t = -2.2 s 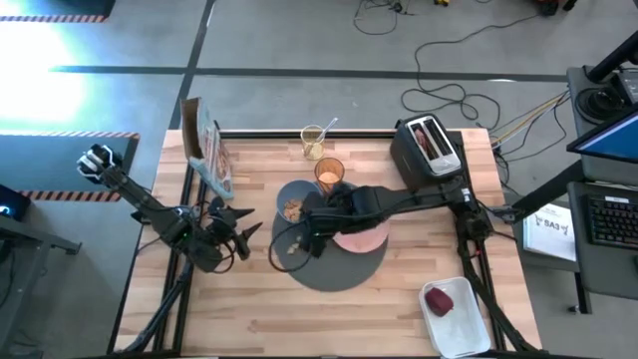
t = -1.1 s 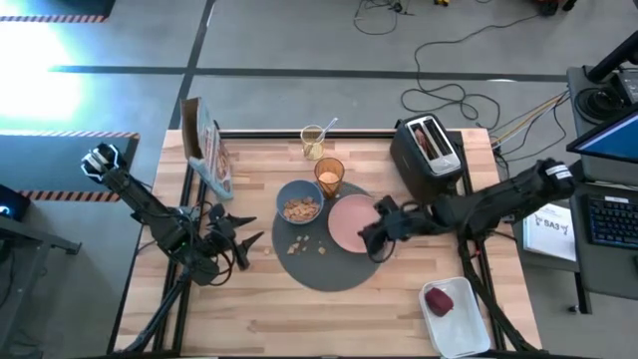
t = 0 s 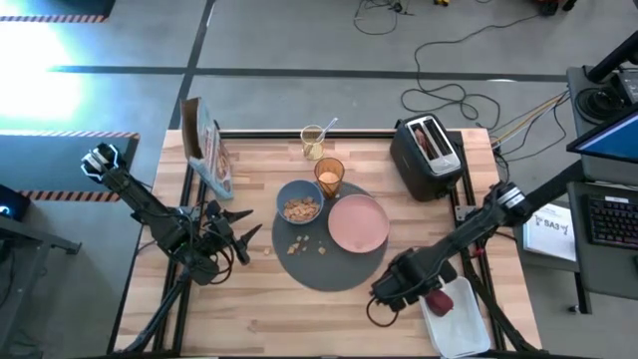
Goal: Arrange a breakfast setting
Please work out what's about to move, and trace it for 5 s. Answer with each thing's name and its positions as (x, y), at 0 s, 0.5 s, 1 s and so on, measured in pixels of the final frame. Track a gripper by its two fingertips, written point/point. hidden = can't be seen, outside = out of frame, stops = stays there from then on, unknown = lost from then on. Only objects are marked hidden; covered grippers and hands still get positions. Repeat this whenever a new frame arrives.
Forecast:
red apple: (439, 301) (439, 301) (439, 301) (439, 301) hidden hidden hidden hidden hidden hidden (385, 255)
robot's right gripper: (420, 297)/(429, 292) (429, 307)/(437, 302) (432, 309)/(440, 303) (436, 311)/(446, 302) (445, 317)/(458, 307) (440, 309)/(452, 300) (442, 306)/(453, 296) (441, 300)/(451, 290) (440, 301)/(446, 293) (442, 308)/(449, 301) (387, 262)/(393, 254)

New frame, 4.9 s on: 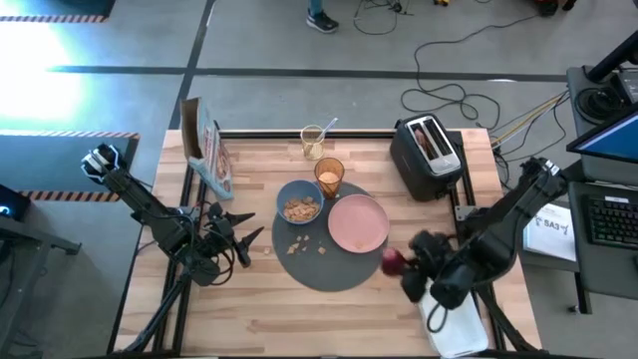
red apple: (393, 262) (354, 226) (332, 232) (343, 227) (387, 275) (413, 299) (434, 314) (455, 329) (460, 332) stops
robot's right gripper: (401, 275)/(407, 268) (359, 235)/(365, 228) (331, 243)/(337, 235) (344, 234)/(349, 226) (383, 277)/(390, 270) (434, 313)/(444, 308) (456, 322)/(470, 312) (409, 202)/(422, 195) (409, 138)/(422, 133) (411, 133)/(423, 128) (425, 137)/(438, 132)

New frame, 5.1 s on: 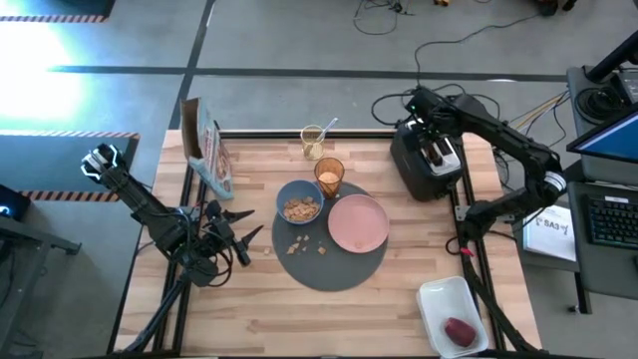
slice of toast: (426, 147) (426, 147) (427, 147) (425, 146) (404, 146) (372, 190) (359, 215) (359, 223) stops
robot's left gripper: (256, 211)/(263, 224) (256, 211)/(263, 224) (256, 211)/(263, 224) (256, 211)/(263, 224) (256, 211)/(264, 224) (256, 211)/(264, 224) (255, 210)/(263, 222) (252, 201)/(262, 212) stops
robot's right gripper: (425, 137)/(438, 131) (421, 135)/(427, 132) (425, 133)/(425, 133) (435, 131)/(435, 131) (416, 142)/(416, 142) (370, 196)/(370, 196) (365, 209)/(365, 209) (366, 221)/(366, 221) (358, 227)/(358, 226) (357, 226)/(357, 225) (356, 223)/(361, 214)

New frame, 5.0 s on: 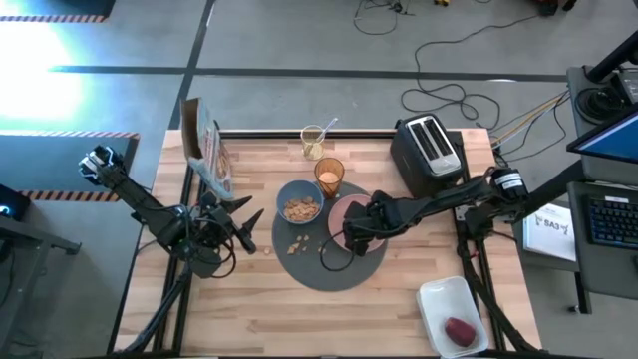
red apple: (460, 332) hidden hidden hidden hidden (467, 338) (469, 340) (474, 343) (423, 302) (355, 256) (326, 246)
robot's right gripper: (356, 223)/(361, 214) (359, 248)/(364, 239) (393, 312)/(403, 304) (434, 342)/(446, 332) (453, 340)/(463, 327) (453, 343)/(461, 330) (460, 341)/(467, 328) (464, 345)/(467, 336) (433, 323)/(436, 316) (359, 254)/(362, 245) (319, 246)/(323, 238)

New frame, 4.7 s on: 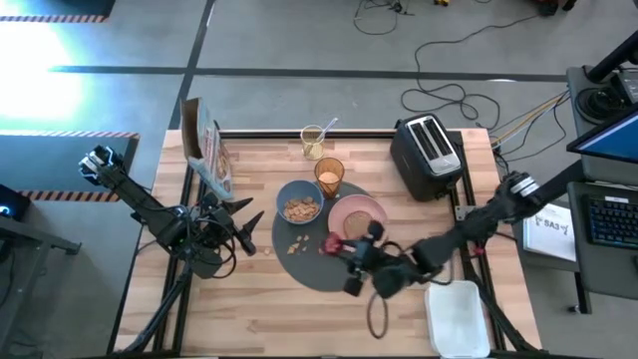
red apple: (333, 244) (322, 247) (313, 248) stops
robot's left gripper: (254, 199)/(264, 210) (254, 199)/(264, 210) (254, 199)/(264, 211) (254, 199)/(264, 211) (256, 200)/(266, 211) (285, 187)/(291, 200) (310, 154)/(317, 167) (329, 127)/(336, 138) (339, 119)/(345, 128) (331, 118)/(337, 125) (323, 115)/(329, 121)
robot's right gripper: (335, 251)/(338, 243) (312, 249)/(316, 241) (309, 251)/(313, 243) (307, 249)/(313, 236) (322, 236)/(328, 222) (337, 215)/(344, 201) (349, 207)/(358, 194) (354, 207)/(363, 194) stops

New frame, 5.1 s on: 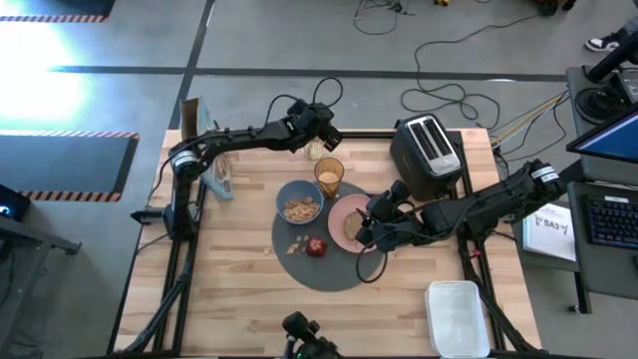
robot's left gripper: (323, 115)/(329, 121) (325, 122)/(325, 122) (323, 123)/(323, 123) (317, 130)/(317, 130) (318, 139)/(318, 139) (304, 122)/(304, 122) (307, 124)/(307, 124) (310, 115)/(321, 123) (315, 116)/(324, 122) (316, 117)/(325, 123) (312, 112)/(321, 117)

